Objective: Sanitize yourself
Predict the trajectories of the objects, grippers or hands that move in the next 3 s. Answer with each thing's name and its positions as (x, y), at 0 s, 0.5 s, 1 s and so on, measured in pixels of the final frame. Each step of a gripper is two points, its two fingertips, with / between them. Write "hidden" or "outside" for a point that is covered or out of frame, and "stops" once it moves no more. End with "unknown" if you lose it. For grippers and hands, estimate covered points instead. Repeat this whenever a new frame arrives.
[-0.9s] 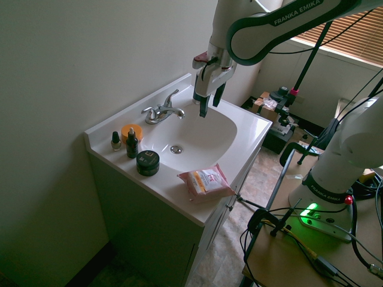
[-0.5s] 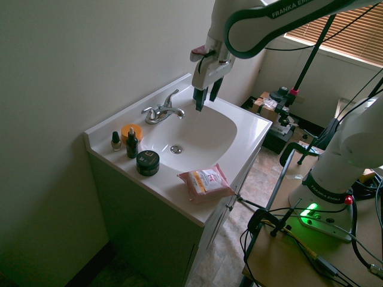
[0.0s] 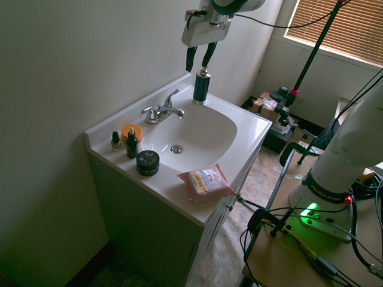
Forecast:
robot gripper: (189, 71)/(204, 66) (194, 60)/(204, 58) (199, 60)/(206, 59) (205, 62)/(207, 62) (205, 66)/(206, 66) (203, 60)/(205, 60) (200, 69)/(202, 69)

